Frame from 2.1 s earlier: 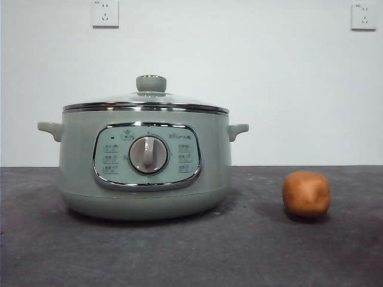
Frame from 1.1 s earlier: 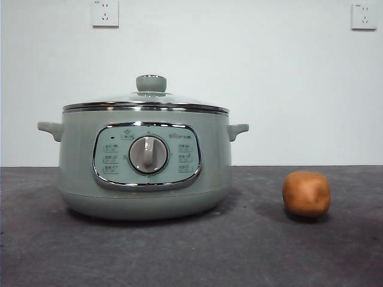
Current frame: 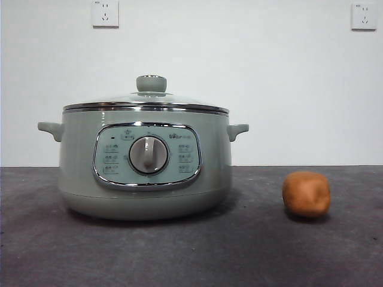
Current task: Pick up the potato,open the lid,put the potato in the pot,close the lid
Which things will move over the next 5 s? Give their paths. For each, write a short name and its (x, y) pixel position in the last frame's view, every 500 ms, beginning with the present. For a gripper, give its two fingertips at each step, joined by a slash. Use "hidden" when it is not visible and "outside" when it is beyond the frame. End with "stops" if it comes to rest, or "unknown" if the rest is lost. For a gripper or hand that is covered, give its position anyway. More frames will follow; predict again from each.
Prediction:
orange-brown potato: (306, 194) (306, 194) (306, 194) (306, 194) (310, 189) (338, 140) (364, 86) (370, 81) (372, 81) (374, 82) (308, 55)
glass pot lid with knob: (147, 99) (147, 99) (147, 99) (147, 99) (147, 99) (147, 99) (147, 99) (147, 99) (147, 99) (143, 91) (91, 62)
left gripper: outside outside (0, 73)/(26, 45) (0, 86)/(42, 59) (13, 81)/(62, 53) (83, 72)/(126, 45) (134, 80)/(171, 64) (138, 85)/(166, 80) (136, 90)/(164, 87) (133, 81)/(160, 78) (86, 46)/(112, 47)
right gripper: outside outside (302, 79)/(366, 116) (275, 166)/(341, 180) (279, 188)/(336, 196) (312, 142)/(360, 141) (339, 88)/(382, 89) (346, 83)/(382, 84) (349, 83)/(382, 84) (351, 84)/(382, 86) (283, 56)/(329, 56)

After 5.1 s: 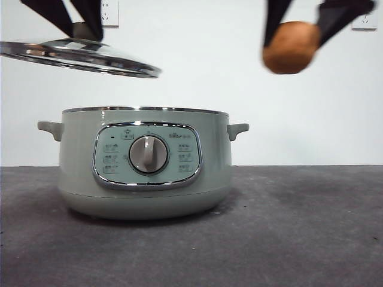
orange-brown potato: (291, 47) (157, 97) hidden hidden hidden hidden hidden hidden hidden hidden hidden
glass pot lid with knob: (78, 54) (14, 60) (9, 59) (58, 59) (122, 79) (153, 95) (150, 98) (145, 99) stops
left gripper: (74, 38)/(100, 40) (11, 44)/(38, 48) (5, 44)/(33, 47) (48, 42)/(77, 44) (111, 64)/(140, 65) (142, 83)/(170, 83) (138, 89)/(166, 88) (128, 87)/(166, 78) outside outside outside
right gripper: (265, 48)/(315, 48) (135, 97)/(174, 106) (120, 137)/(170, 149) (157, 51)/(216, 58) outside outside outside outside outside outside outside

